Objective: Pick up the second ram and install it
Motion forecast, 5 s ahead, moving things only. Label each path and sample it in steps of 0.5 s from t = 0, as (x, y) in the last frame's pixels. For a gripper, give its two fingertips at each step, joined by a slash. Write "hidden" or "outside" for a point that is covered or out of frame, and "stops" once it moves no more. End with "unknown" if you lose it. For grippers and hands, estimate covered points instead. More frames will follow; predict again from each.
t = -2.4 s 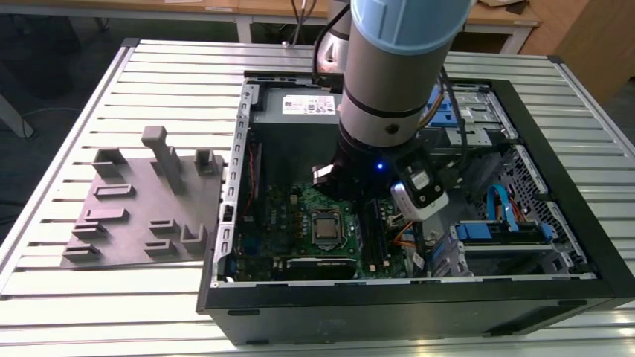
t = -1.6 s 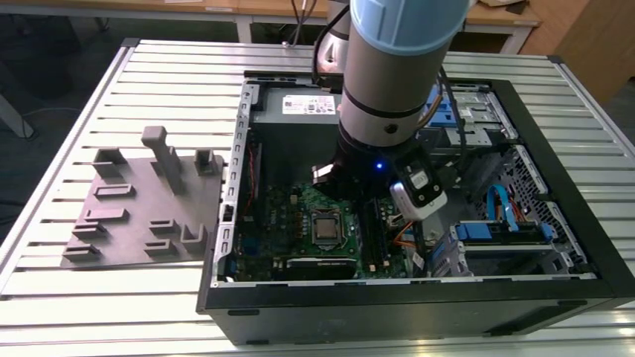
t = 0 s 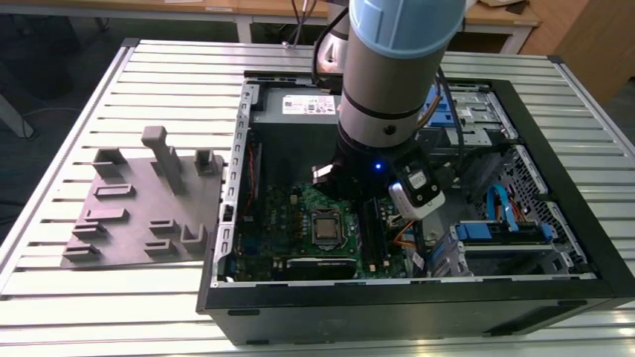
gripper: (356, 208)/(353, 208) (356, 208)/(353, 208) (355, 208)/(353, 208) (355, 206)/(353, 206) (355, 206)/(353, 206) (356, 207)/(353, 207) (359, 208)/(356, 208) (360, 212)/(358, 212) (365, 215)/(363, 215) stops

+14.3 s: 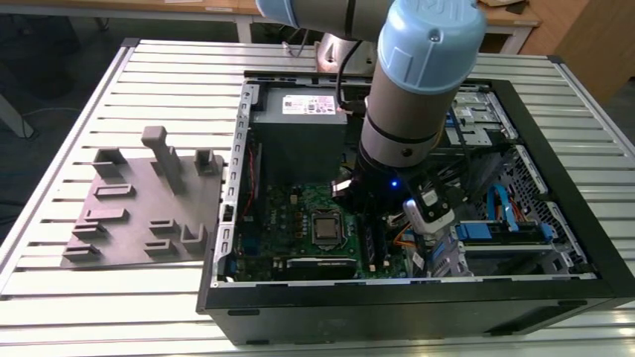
gripper: (370, 221)/(367, 221) (370, 221)/(367, 221) (373, 219)/(366, 219) (376, 212)/(368, 212) (374, 205)/(373, 205) (374, 205)/(374, 205) (374, 205)/(374, 205) (373, 205)/(373, 205) (371, 203)/(371, 203) (369, 196)/(369, 196) (367, 195)/(366, 195)

